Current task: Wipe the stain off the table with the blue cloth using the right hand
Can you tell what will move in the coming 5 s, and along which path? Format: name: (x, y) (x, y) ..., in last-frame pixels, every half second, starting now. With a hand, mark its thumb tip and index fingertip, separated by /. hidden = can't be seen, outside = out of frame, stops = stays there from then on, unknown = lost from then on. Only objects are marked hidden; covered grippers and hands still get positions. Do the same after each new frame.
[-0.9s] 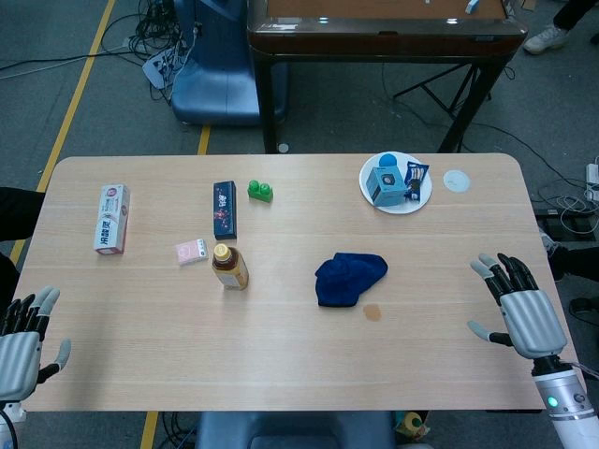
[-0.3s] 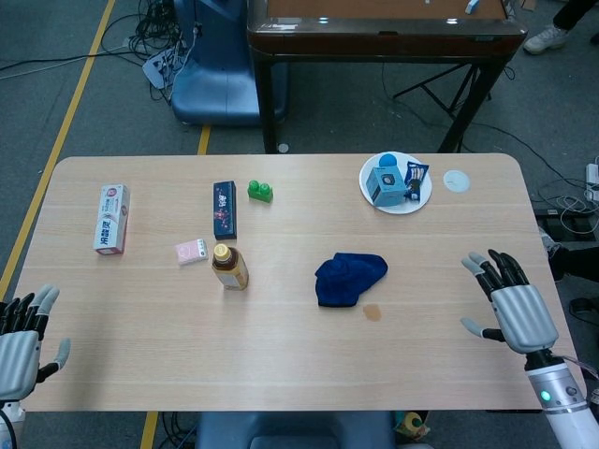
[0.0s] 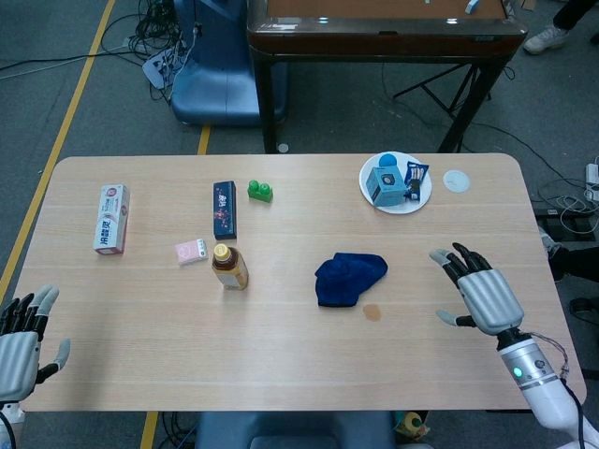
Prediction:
blue cloth: (349, 278) (349, 278) (349, 278) (349, 280) (348, 283) (356, 304) (363, 316) (375, 314) (377, 314) (366, 335) (377, 317)
left robot hand: (67, 340)/(57, 289) (60, 344)/(49, 293) (57, 345)/(45, 295) (50, 348)/(36, 297) (51, 347)/(38, 297) (54, 350)/(43, 299) stops
right robot hand: (437, 311)/(431, 254) (386, 295)/(371, 245) (355, 296)/(338, 254) (341, 291)/(332, 267) (345, 281)/(342, 265) (357, 305)/(351, 289) (367, 316)/(360, 300) (376, 312)/(370, 297) (372, 313)/(365, 298) (361, 335)/(353, 320) (377, 311)/(370, 297)

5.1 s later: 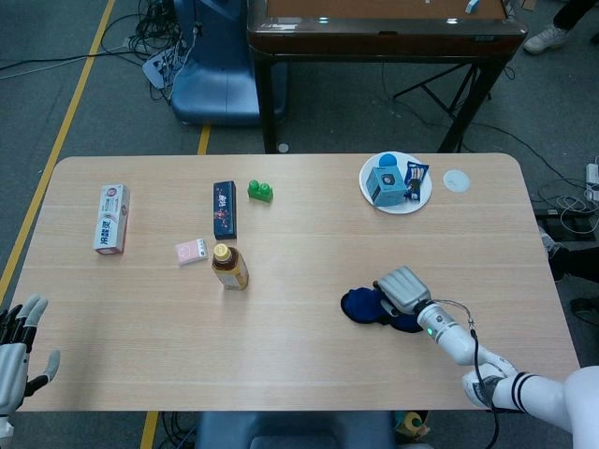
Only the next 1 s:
blue cloth: (382, 308) (388, 242) (376, 242)
right robot hand: (382, 302)/(375, 287) (387, 238)/(386, 221) (383, 253)/(373, 198)

